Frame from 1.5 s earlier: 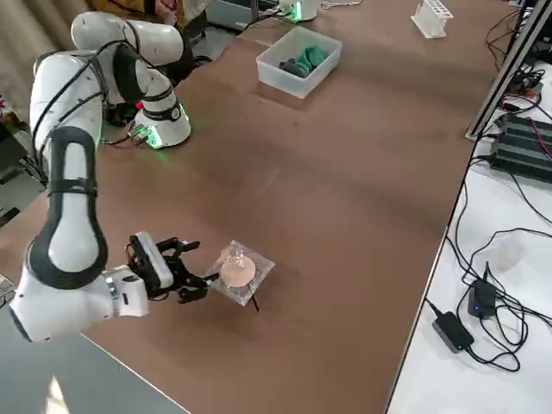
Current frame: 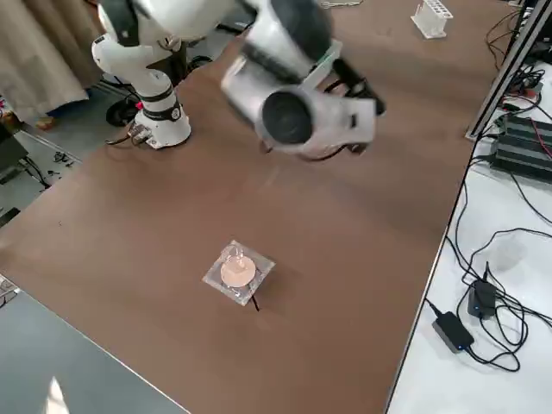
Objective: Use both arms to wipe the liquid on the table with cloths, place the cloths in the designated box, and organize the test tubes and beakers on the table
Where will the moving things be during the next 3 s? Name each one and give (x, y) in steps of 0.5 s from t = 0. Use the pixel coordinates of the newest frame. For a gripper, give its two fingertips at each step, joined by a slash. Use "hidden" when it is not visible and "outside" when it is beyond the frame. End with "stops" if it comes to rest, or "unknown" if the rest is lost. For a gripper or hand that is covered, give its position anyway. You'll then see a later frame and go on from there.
robot's right gripper: (356, 138)/(329, 110) (391, 110)/(370, 83) (400, 92)/(382, 65) (375, 102)/(363, 76) (341, 91)/(346, 67) (307, 52)/(323, 33) (308, 49)/(327, 32)

